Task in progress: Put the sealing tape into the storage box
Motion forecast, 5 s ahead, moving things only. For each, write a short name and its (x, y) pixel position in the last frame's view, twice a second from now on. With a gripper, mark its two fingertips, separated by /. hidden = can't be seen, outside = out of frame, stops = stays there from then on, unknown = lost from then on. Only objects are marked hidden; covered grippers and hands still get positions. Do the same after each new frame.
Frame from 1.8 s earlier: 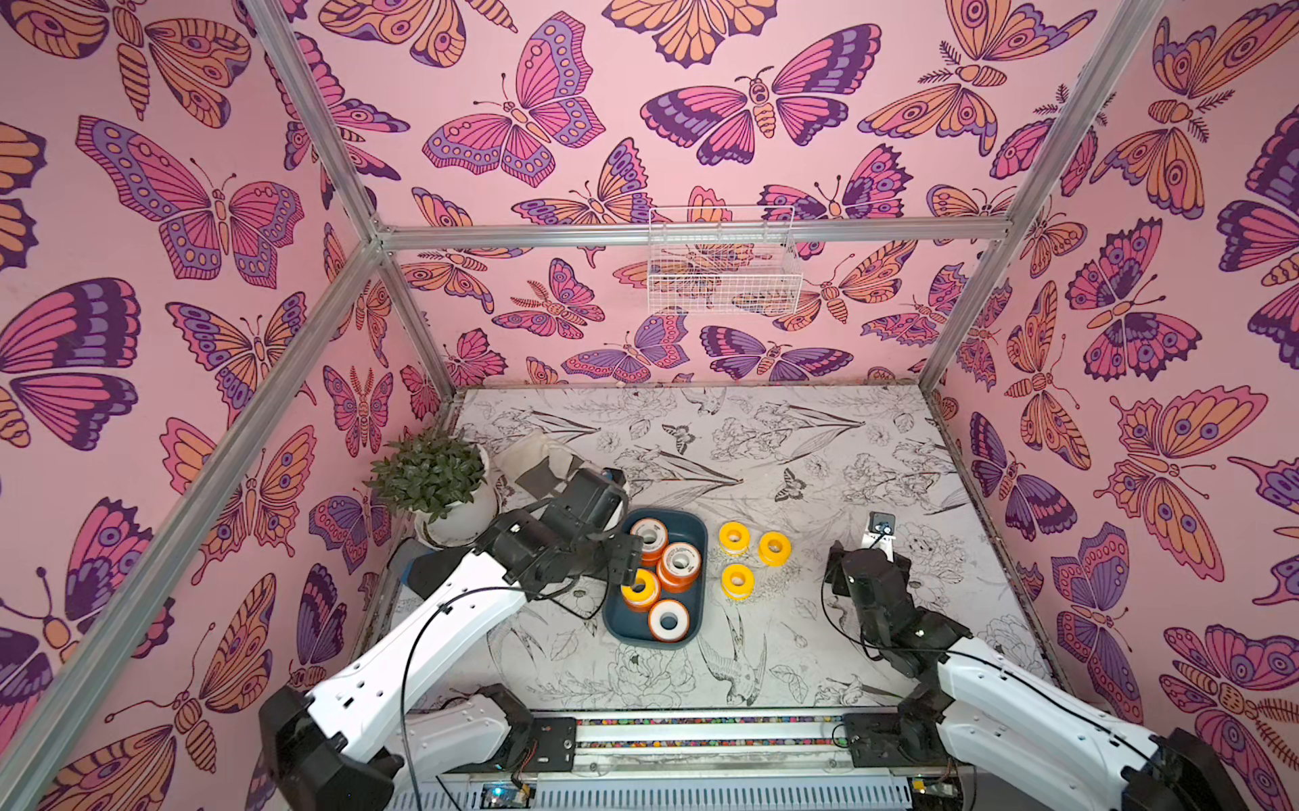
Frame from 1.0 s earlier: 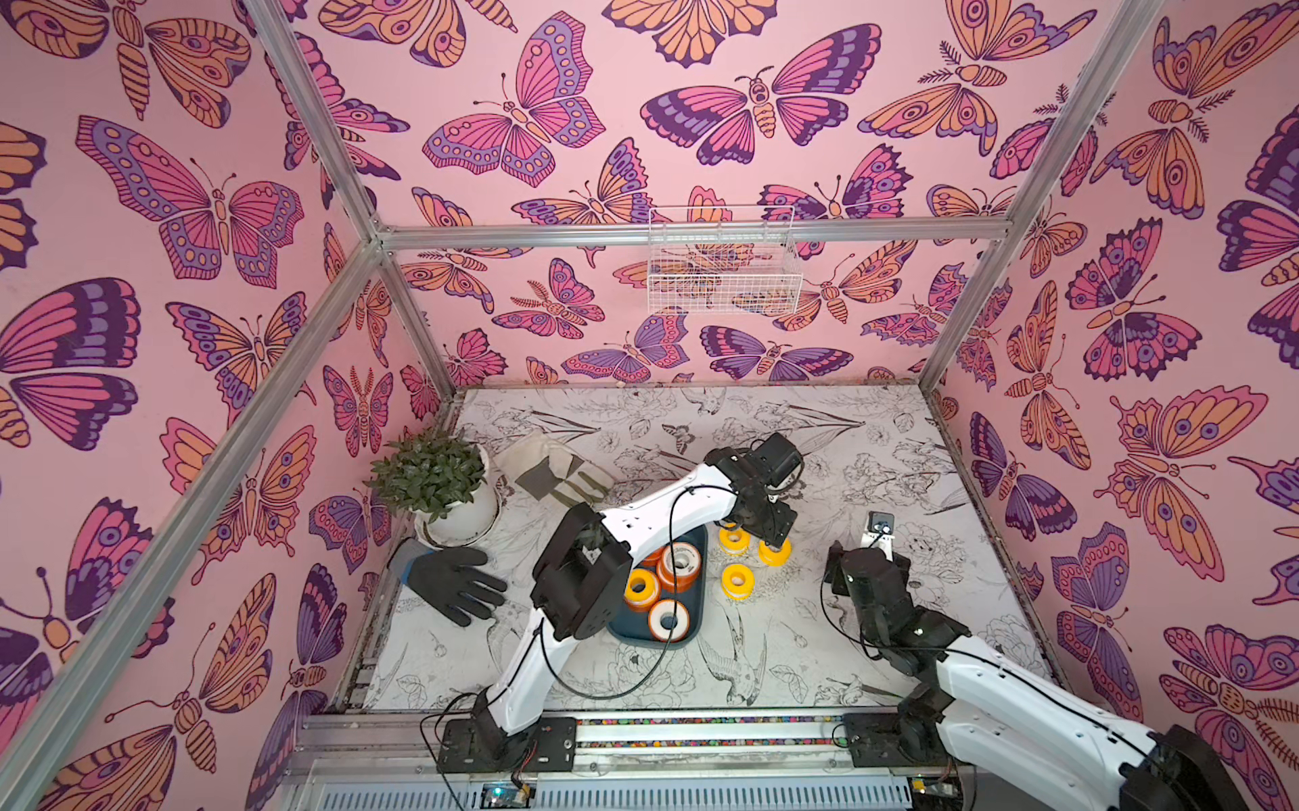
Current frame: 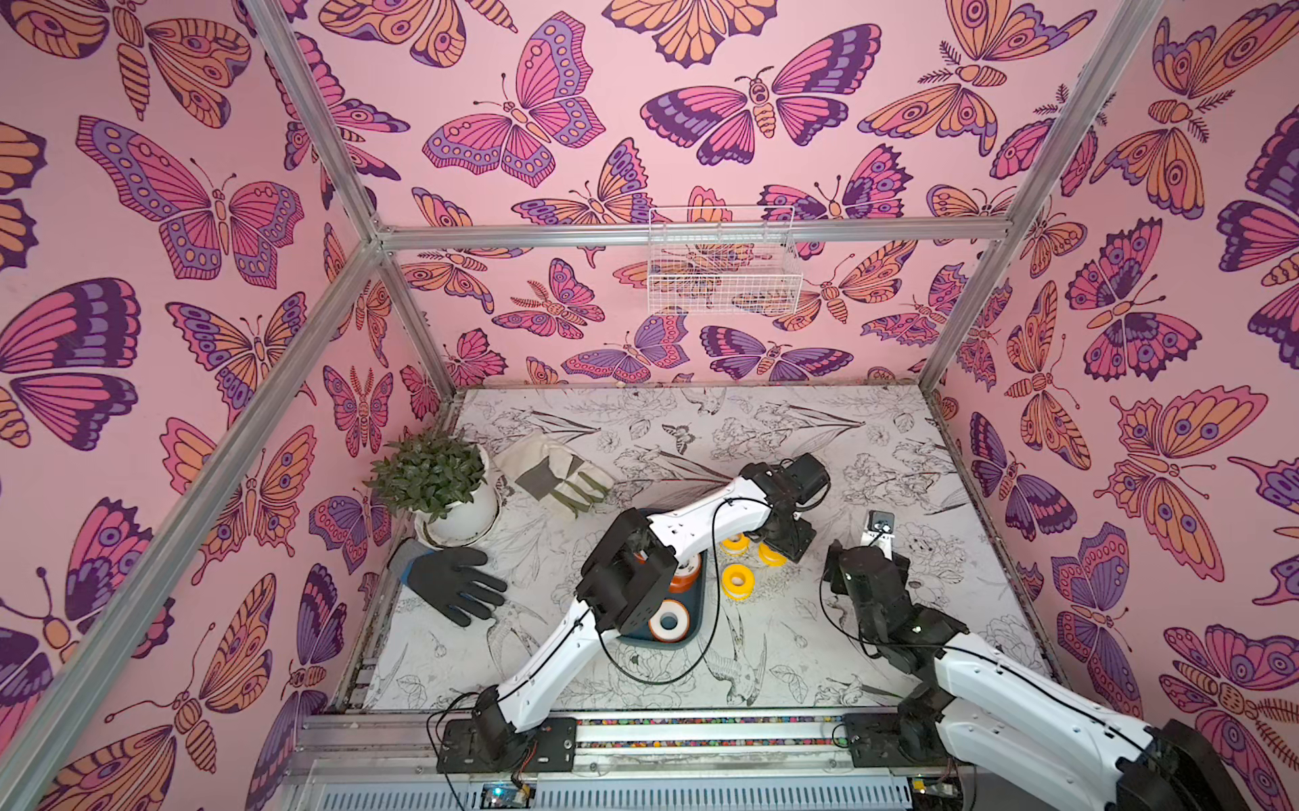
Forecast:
yellow sealing tape roll: (773, 547) hidden (773, 556) hidden hidden (676, 588) (676, 601) (672, 613) stops
robot's left gripper: (770, 535)/(802, 555) (767, 541)/(798, 561) (768, 547)/(793, 564) (771, 561)/(783, 569) (766, 546)/(778, 554) (684, 555)/(697, 560) (676, 594)/(689, 598) (676, 607)/(688, 609) (665, 605)/(694, 610) (657, 605)/(687, 611) (659, 613)/(672, 615)

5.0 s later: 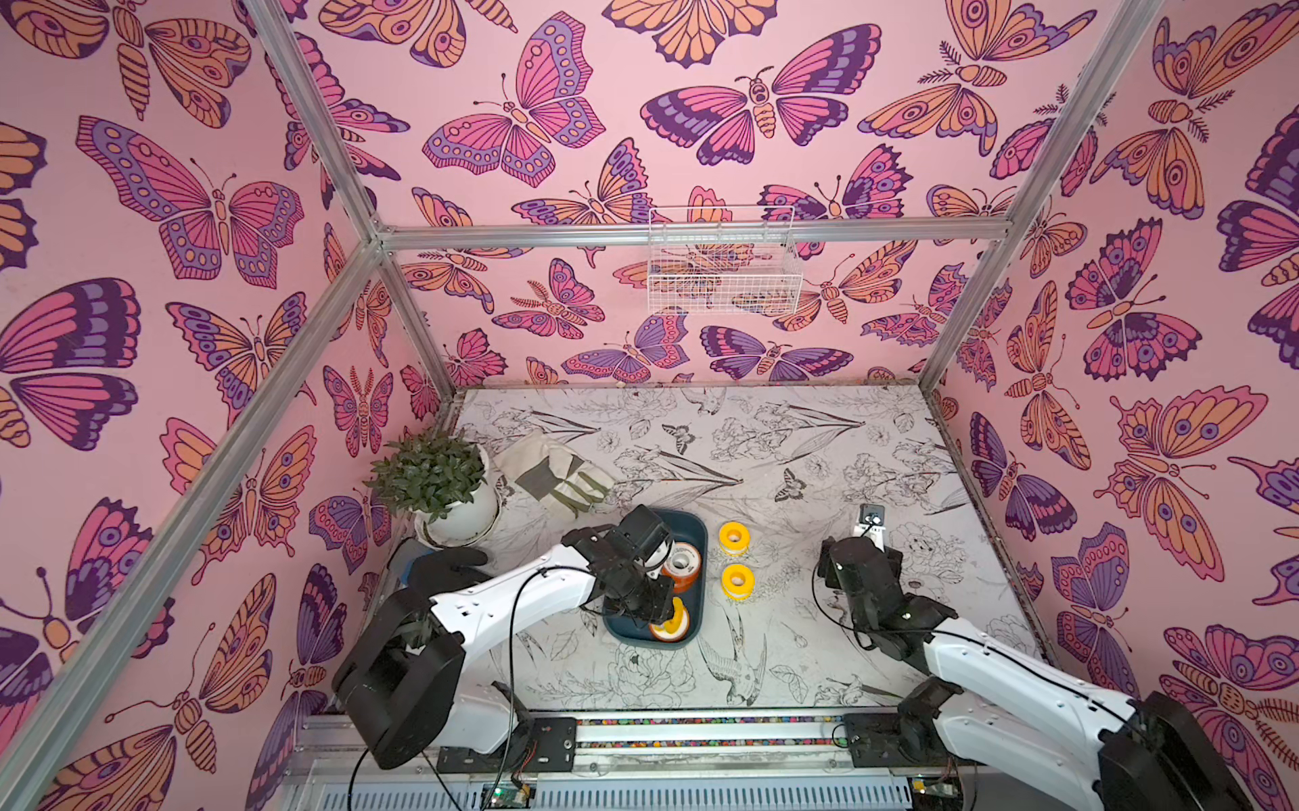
robot's left gripper: (659, 613)/(672, 615) (665, 607)/(677, 610) (672, 613)/(685, 615) (652, 616)/(684, 620) (647, 604)/(681, 609) (599, 569)/(637, 575) (561, 564)/(607, 570) stops
robot's right gripper: (830, 540)/(875, 547) (829, 540)/(874, 547) (829, 539)/(874, 546) (829, 539)/(874, 546) (829, 539)/(874, 546) (826, 540)/(871, 546) (777, 527)/(820, 525) (734, 532)/(773, 526) (717, 538)/(754, 530) stops

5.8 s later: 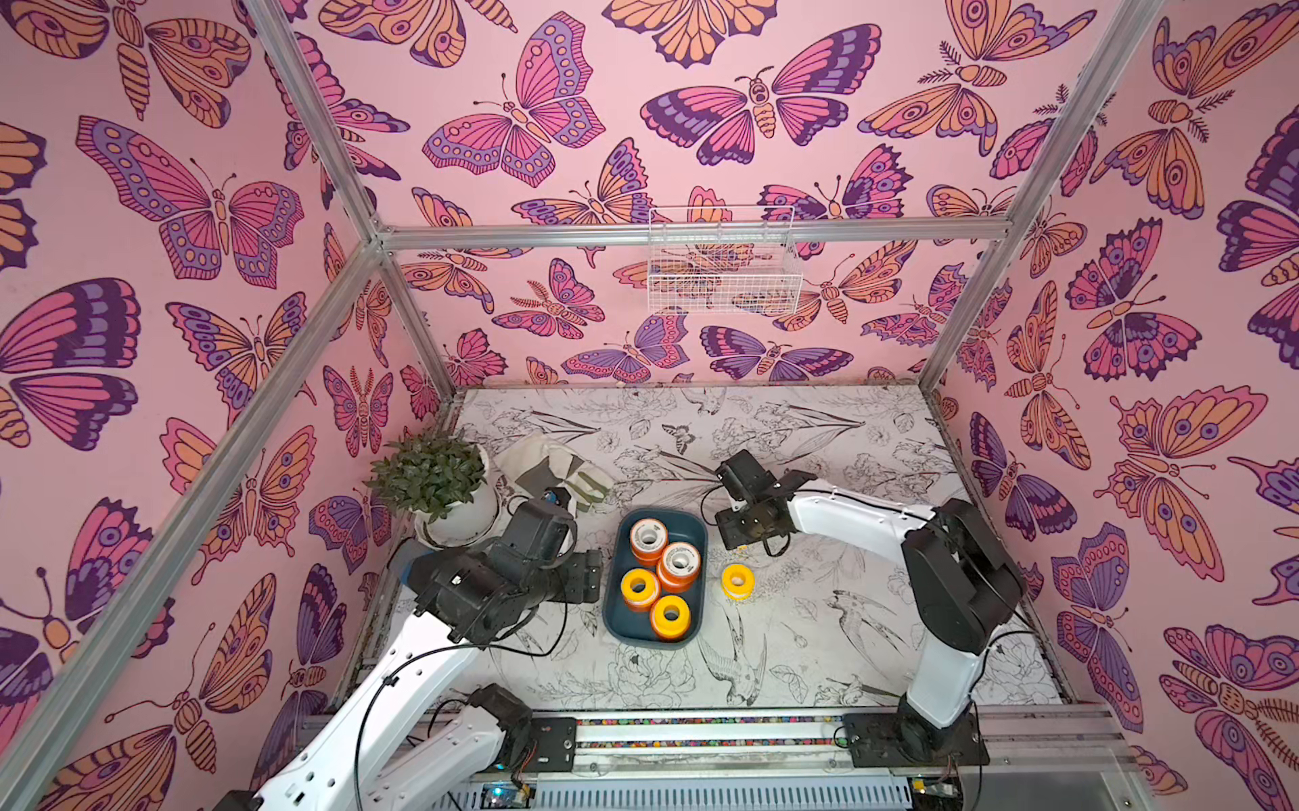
robot's left gripper: (553, 564)/(601, 568) (553, 564)/(601, 568) (552, 564)/(600, 567) (552, 564)/(600, 567) (551, 564)/(600, 567) (551, 564)/(599, 567) (551, 564)/(599, 567) (553, 564)/(601, 568) (560, 564)/(607, 569) (605, 561)/(650, 573) (702, 551)/(745, 574)
robot's right gripper: (723, 536)/(751, 528) (720, 515)/(748, 507) (662, 508)/(688, 497) (642, 528)/(665, 516) (636, 536)/(659, 524) (633, 539)/(663, 521) (664, 521)/(696, 502) (790, 520)/(832, 514) (834, 529)/(881, 532) (851, 551)/(897, 560) (849, 550)/(893, 559)

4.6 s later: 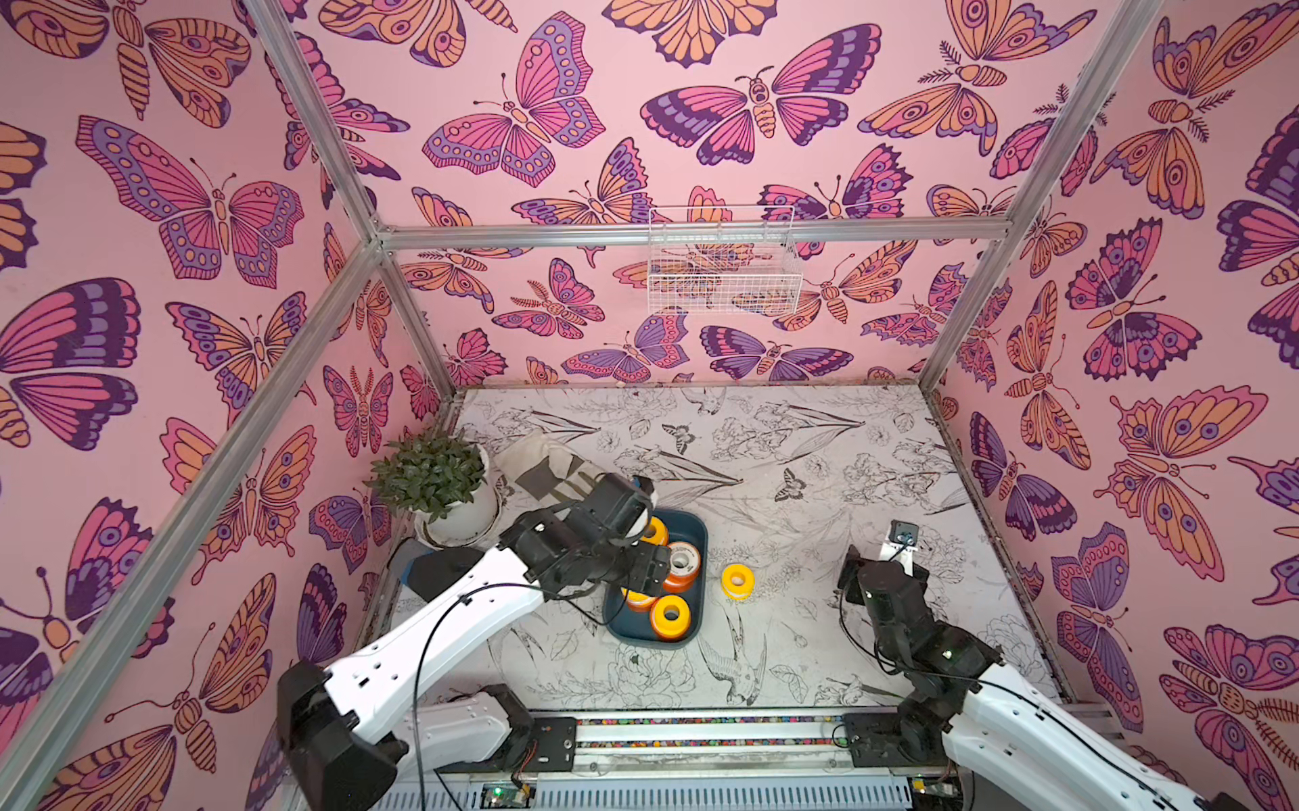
yellow sealing tape roll: (739, 582) (739, 582) (739, 582) (739, 582) (741, 586) (743, 588) hidden hidden (678, 558) stops
robot's left gripper: (623, 557)/(668, 571) (713, 552)/(756, 575) (731, 566)/(769, 591) (726, 571)/(762, 595) (728, 578)/(758, 599) (733, 581)/(758, 598) (725, 548)/(751, 566) (675, 534)/(702, 548) (666, 547)/(694, 561) stops

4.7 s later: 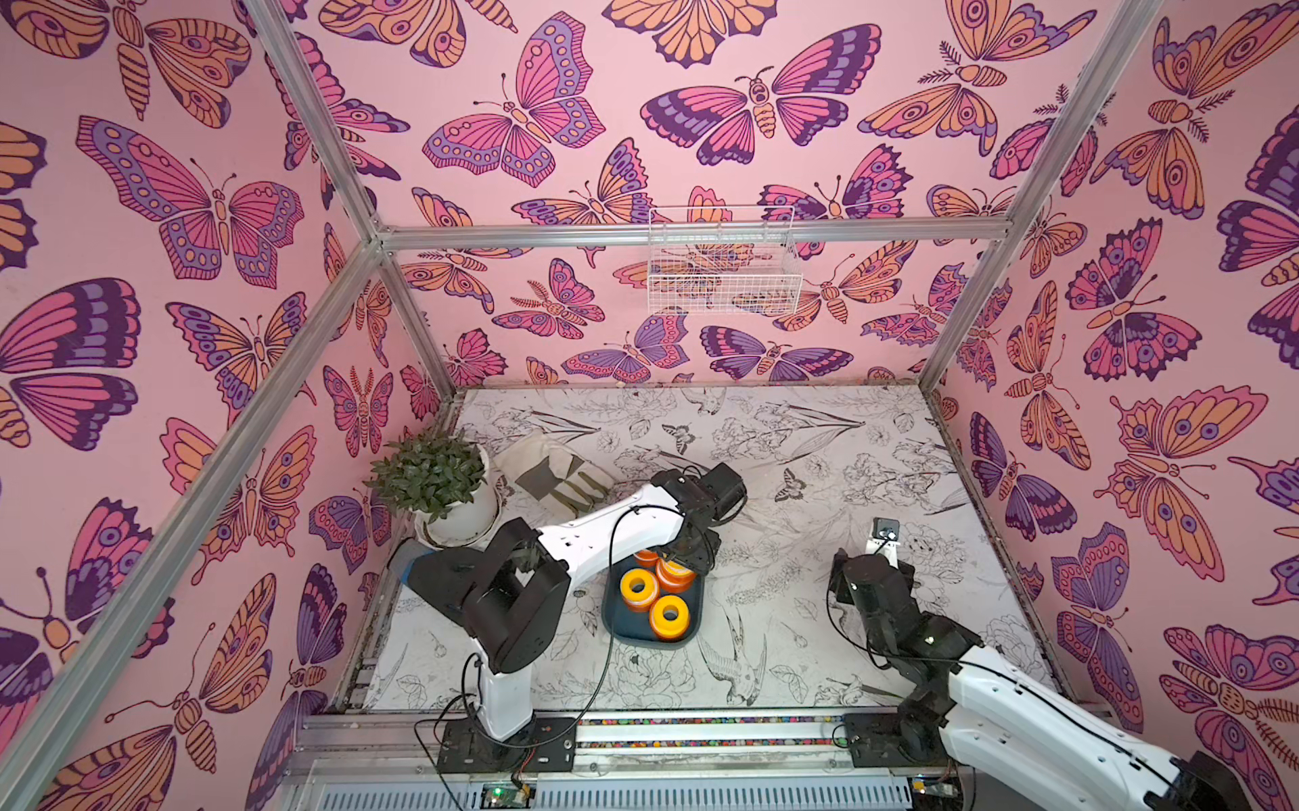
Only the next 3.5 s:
robot's left gripper: (664, 545)/(699, 562) (661, 541)/(699, 559) (600, 510)/(653, 523) (502, 512)/(561, 505) (489, 523)/(541, 516) (509, 508)/(558, 506) (511, 497)/(559, 495) (511, 497)/(559, 495)
robot's right gripper: (839, 552)/(884, 559) (838, 550)/(882, 557) (838, 541)/(884, 549) (853, 476)/(906, 487) (870, 496)/(926, 510) (864, 503)/(917, 514) (866, 487)/(917, 498) (865, 488)/(916, 498)

